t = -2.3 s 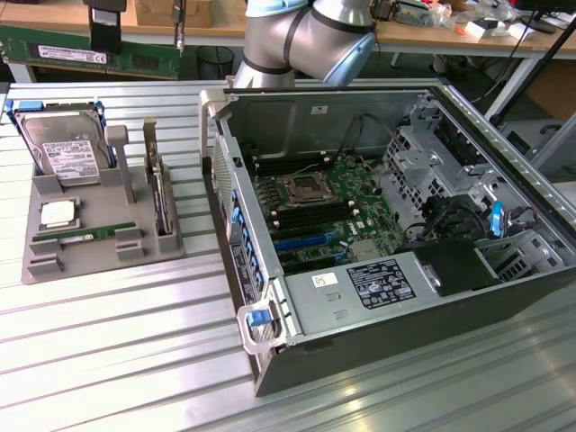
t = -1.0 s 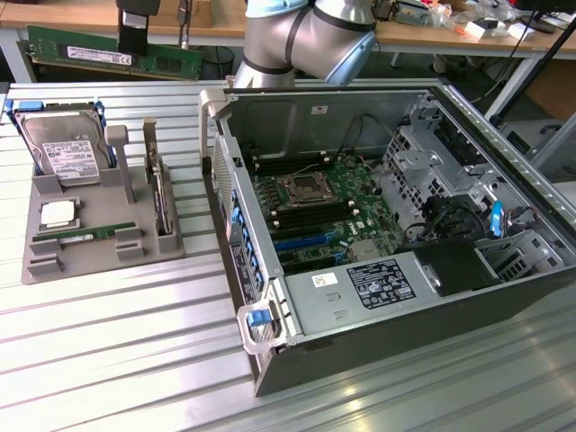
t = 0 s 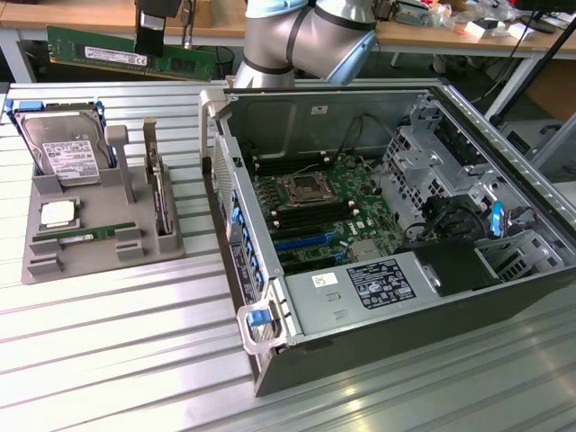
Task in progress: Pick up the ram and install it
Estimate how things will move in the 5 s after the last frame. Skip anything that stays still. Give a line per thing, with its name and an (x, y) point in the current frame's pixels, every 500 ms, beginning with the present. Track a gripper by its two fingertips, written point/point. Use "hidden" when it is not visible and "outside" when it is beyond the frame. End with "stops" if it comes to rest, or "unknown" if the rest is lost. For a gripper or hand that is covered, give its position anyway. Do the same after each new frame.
green RAM stick: (134, 55) (143, 56) (153, 56) (164, 58) (177, 60) (190, 62) (193, 60) (196, 58) (199, 56) (207, 59) (217, 62)
gripper: (149, 52)/(149, 54) (157, 53)/(157, 54) (167, 54)/(167, 55) (178, 54)/(179, 56) (185, 56)/(185, 57) (202, 58)/(203, 60) (213, 60)/(214, 61) (211, 52)/(211, 54) (210, 50)/(211, 52) (211, 52)/(212, 53) (228, 58)/(228, 59)

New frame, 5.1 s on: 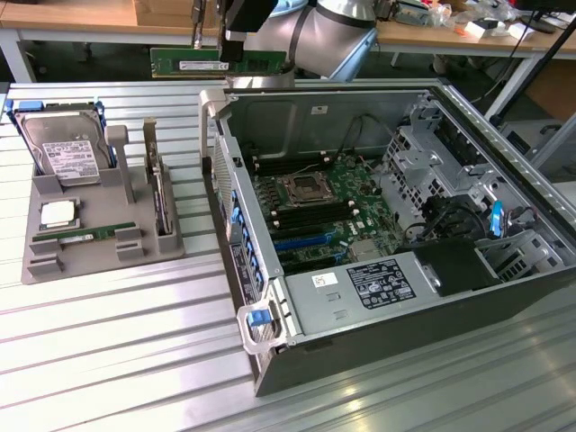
green RAM stick: (219, 63) (237, 67) (251, 69) (261, 70) (269, 72) (275, 73) (280, 75) (286, 77) (291, 79) (294, 80) (297, 82)
gripper: (231, 59)/(231, 60) (245, 62)/(246, 63) (258, 64)/(259, 65) (271, 66)/(272, 68) (278, 67)/(279, 69) (286, 69)/(287, 71) (290, 70)/(291, 72) (295, 72)/(296, 74) (299, 74)/(300, 75) (302, 76)/(303, 77) (305, 77)/(306, 79)

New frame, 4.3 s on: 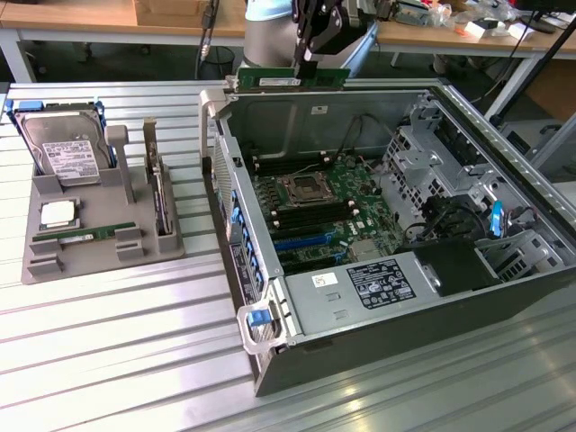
green RAM stick: (293, 79) (296, 81) (299, 83) (301, 85) (305, 89) (308, 92) (312, 96) (323, 98) (332, 100) (336, 103) (340, 106)
gripper: (301, 75)/(302, 76) (304, 77)/(305, 78) (306, 79)/(307, 80) (310, 81)/(311, 83) (313, 85)/(314, 86) (315, 88)/(316, 90) (320, 91)/(321, 93) (331, 93)/(332, 95) (340, 95)/(341, 96) (344, 98)/(345, 99) (348, 101)/(349, 102)

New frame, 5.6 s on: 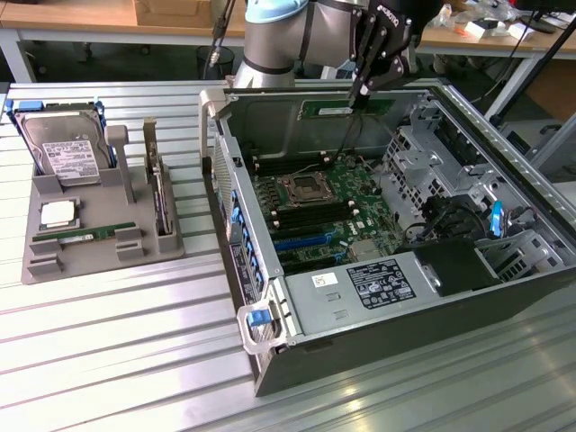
green RAM stick: (347, 109) (351, 112) (356, 115) (360, 119) (365, 122) (366, 125) (368, 126) stops
gripper: (354, 104)/(355, 105) (359, 106)/(360, 108) (364, 109)/(364, 110) (369, 112)/(370, 113) (373, 116)/(374, 117) (373, 120)/(374, 122) (379, 122)/(380, 124) stops

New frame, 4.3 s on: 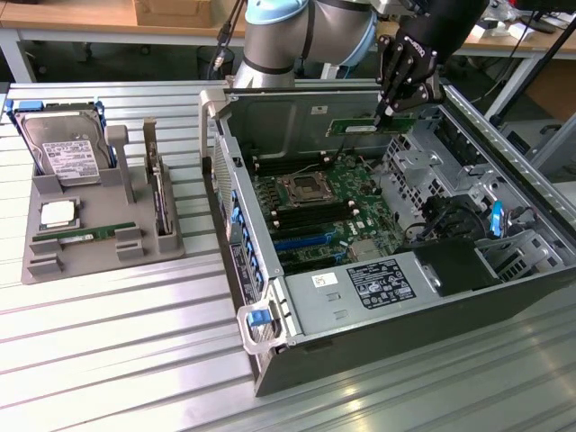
green RAM stick: (371, 127) (370, 129) (370, 131) (368, 134) (368, 137) (367, 139) (367, 142) (366, 144) (365, 147) (364, 149) (363, 152)
gripper: (379, 123)/(380, 124) (378, 125)/(379, 127) (378, 128)/(378, 129) (377, 130)/(377, 131) (376, 132)/(377, 133) (375, 135)/(376, 136) (374, 138)/(375, 139) (373, 140)/(374, 142) (373, 143)/(373, 144) (372, 146)/(372, 147) (371, 148)/(372, 150)

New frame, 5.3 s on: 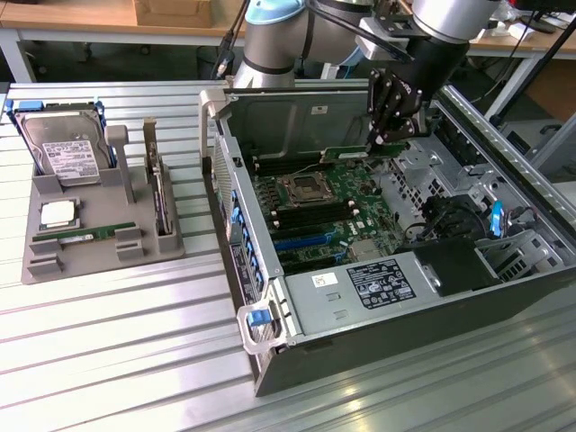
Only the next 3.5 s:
green RAM stick: (363, 154) (362, 156) (362, 159) (361, 161) (360, 163) (359, 166) (358, 169) (358, 171)
gripper: (371, 149)/(371, 151) (370, 152)/(371, 153) (369, 154)/(370, 155) (369, 157)/(369, 158) (368, 159)/(369, 160) (367, 163)/(367, 164) stops

